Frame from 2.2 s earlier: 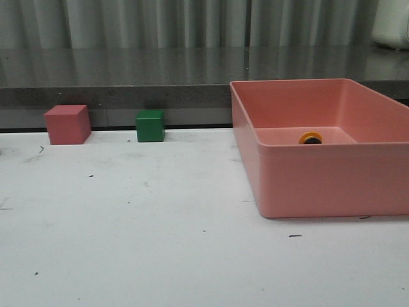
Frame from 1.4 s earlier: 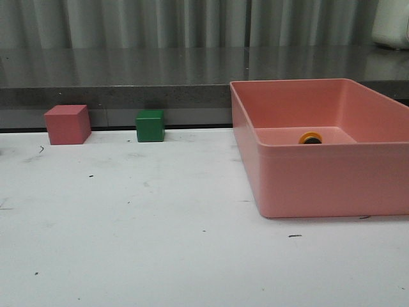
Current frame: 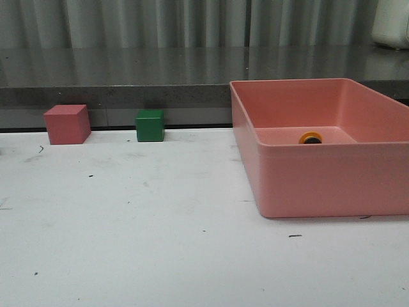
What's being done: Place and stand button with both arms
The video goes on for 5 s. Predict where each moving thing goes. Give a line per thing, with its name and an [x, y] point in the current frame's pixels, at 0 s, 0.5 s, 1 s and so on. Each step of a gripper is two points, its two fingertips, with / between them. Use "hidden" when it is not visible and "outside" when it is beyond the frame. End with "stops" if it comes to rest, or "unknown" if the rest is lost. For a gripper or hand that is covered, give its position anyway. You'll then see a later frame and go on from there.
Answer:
yellow-capped push button: [314, 151] [314, 151] [314, 151] [314, 151] hidden hidden [327, 127] [285, 89] [205, 25] [78, 108] [76, 161]
robot's right gripper: outside outside outside [331, 29]/[378, 38] [298, 118]/[339, 123] [302, 155]/[342, 159] [310, 154]/[333, 156] [312, 48]/[336, 52] [180, 23]/[208, 29] [37, 114]/[74, 115] [49, 168]/[83, 174]

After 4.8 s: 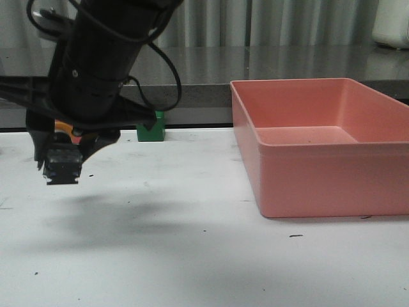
yellow-capped push button: [63, 154] [94, 169] [124, 182] [116, 186] stops
robot's left gripper: outside outside outside outside outside outside outside outside outside/[19, 19] outside/[48, 65] outside/[48, 64]
robot's right gripper: [36, 158]/[72, 162] [102, 177]/[129, 185] [106, 183]/[133, 189] [96, 151]/[129, 161] [144, 6]/[144, 7] outside outside stops

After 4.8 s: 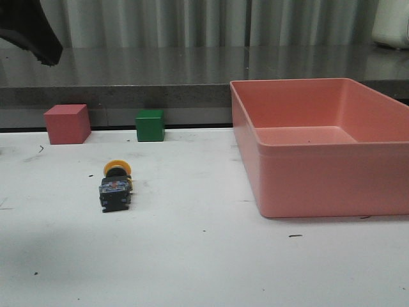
yellow-capped push button: [116, 186] [116, 186] [116, 186] [116, 186] [116, 186] [116, 186] [118, 186] [121, 175] [94, 117] [70, 78] [72, 115]
robot's left gripper: outside/[48, 64] outside/[48, 64] outside/[48, 64] [7, 89]/[63, 80] [63, 144]/[117, 133] [97, 187]/[145, 176] [114, 193]/[142, 187] [121, 178]/[143, 173] [98, 106]/[120, 103] [65, 60]/[88, 57] [75, 114]/[96, 113]

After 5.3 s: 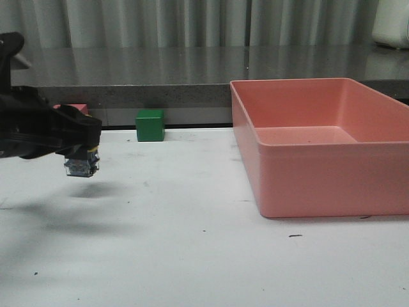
yellow-capped push button: [81, 147] [83, 161] [82, 166] [80, 167] stops
robot's left gripper: [86, 144]/[106, 144] [87, 157]/[107, 157] [86, 165]/[106, 165] [84, 163]/[108, 163] [79, 144]/[112, 144] [29, 55]/[68, 52] outside outside stops

